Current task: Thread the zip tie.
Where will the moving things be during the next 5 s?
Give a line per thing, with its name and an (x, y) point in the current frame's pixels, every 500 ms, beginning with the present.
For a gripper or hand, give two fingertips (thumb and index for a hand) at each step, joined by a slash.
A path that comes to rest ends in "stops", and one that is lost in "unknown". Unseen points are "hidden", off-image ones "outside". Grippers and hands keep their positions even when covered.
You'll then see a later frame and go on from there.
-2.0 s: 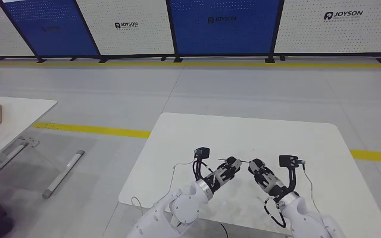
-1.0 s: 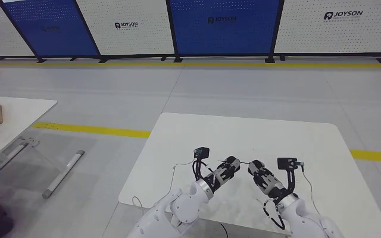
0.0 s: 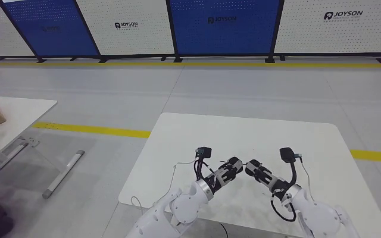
black zip tie: (232, 162) (231, 163) (231, 163) (233, 161) (233, 160) (232, 158) (231, 155) (230, 153) stops
black zip tie: (251, 165) (251, 164) (251, 164) (251, 163) (251, 162) (250, 160) (249, 156) (248, 152) stops
robot's left gripper: (242, 160)/(242, 160) (243, 162)/(244, 162) (241, 161)/(241, 161) (234, 160)/(246, 160) (236, 159)/(240, 158) (237, 158)/(237, 158) (239, 158)/(239, 158) (233, 150)/(234, 150) stops
robot's right gripper: (245, 164)/(246, 164) (247, 162)/(247, 162) (246, 163)/(246, 163) (248, 162)/(248, 162) (249, 162)/(249, 162) (250, 162)/(250, 162) (247, 161)/(251, 163) (247, 163)/(264, 169) (248, 163)/(271, 166) (244, 167)/(268, 166) (243, 168)/(266, 165)

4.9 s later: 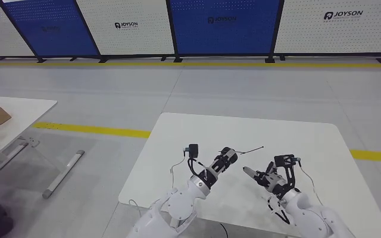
black zip tie: (232, 152) (234, 153) (238, 156) (240, 159) stops
black zip tie: (249, 151) (252, 152) (256, 157) (258, 161) (258, 163) (258, 164) (258, 164) (259, 162) (259, 158) (258, 156) (260, 159)
robot's left gripper: (234, 149)/(234, 149) (237, 150)/(237, 150) (241, 154)/(241, 154) (244, 157)/(244, 157) (244, 158)/(244, 158) (246, 158)/(246, 158) (245, 156)/(245, 156) (245, 155)/(245, 155) (242, 154)/(242, 154) (237, 152)/(238, 152) (241, 156)/(241, 156)
robot's right gripper: (243, 169)/(267, 166) (242, 165)/(257, 162) (244, 164)/(254, 162) (245, 163)/(251, 162) (248, 162)/(248, 162) (244, 165)/(245, 165) (244, 166)/(244, 166) (244, 166)/(244, 166) (246, 164)/(247, 164) (250, 164)/(256, 163) (256, 162)/(261, 161)

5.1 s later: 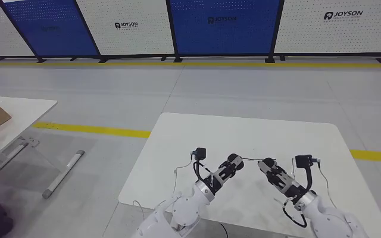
black zip tie: (241, 158) (241, 160) (241, 161) (240, 163) (240, 164) (239, 164) (240, 165) (239, 165) (237, 162) (234, 155) (235, 156)
black zip tie: (261, 159) (259, 160) (258, 161) (256, 162) (254, 163) (253, 163) (253, 164) (252, 163) (250, 159) (244, 152) (246, 153)
robot's left gripper: (241, 156)/(241, 156) (243, 157)/(243, 157) (241, 160)/(249, 158) (245, 158)/(245, 158) (245, 160)/(247, 160) (245, 161)/(245, 161) (245, 163)/(247, 162) (245, 162)/(245, 162) (243, 158)/(243, 158) (238, 150)/(238, 150) (237, 150)/(237, 150)
robot's right gripper: (257, 162)/(261, 161) (260, 160)/(260, 160) (259, 160)/(259, 160) (257, 161)/(257, 161) (258, 161)/(258, 161) (257, 162)/(258, 162) (256, 162)/(256, 162) (255, 162)/(256, 162) (251, 162)/(256, 161) (250, 168)/(273, 165) (247, 170)/(272, 164)

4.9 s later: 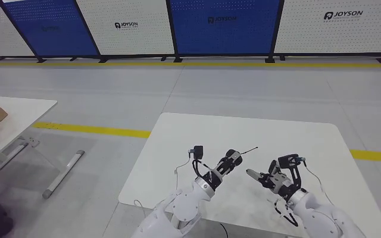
black zip tie: (235, 156) (236, 158) (238, 159) (240, 161) stops
black zip tie: (245, 152) (247, 154) (248, 157) (250, 159) (252, 161) stops
robot's left gripper: (239, 151)/(239, 151) (239, 151)/(240, 151) (242, 154)/(242, 153) (245, 158)/(245, 158) stops
robot's right gripper: (246, 171)/(270, 164) (248, 167)/(272, 161) (247, 163)/(258, 159) (247, 163)/(255, 160) (244, 166)/(253, 162) (247, 163)/(248, 163) (245, 164)/(249, 162) (247, 162)/(247, 162) (245, 163)/(245, 163) (243, 165)/(252, 160) (244, 164)/(252, 160)

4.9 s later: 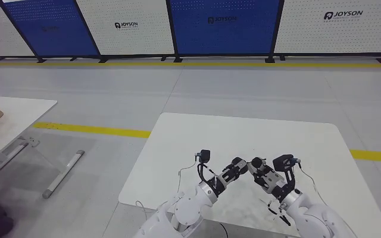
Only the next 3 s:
black zip tie: (240, 164) (241, 164) (242, 164) (241, 164) (239, 163) (235, 162) (221, 156)
black zip tie: (252, 161) (252, 162) (253, 162) (249, 162) (244, 163) (238, 162) (224, 155)
robot's left gripper: (246, 160)/(246, 160) (246, 161)/(247, 161) (247, 160)/(247, 160) (248, 161)/(248, 160) (247, 158)/(247, 158) (243, 156)/(243, 156) (230, 149)/(230, 149)
robot's right gripper: (245, 163)/(251, 161) (247, 162)/(249, 161) (246, 164)/(247, 164) (244, 166)/(244, 166) (242, 169)/(243, 169) (243, 168)/(245, 167) (288, 154)/(294, 157)

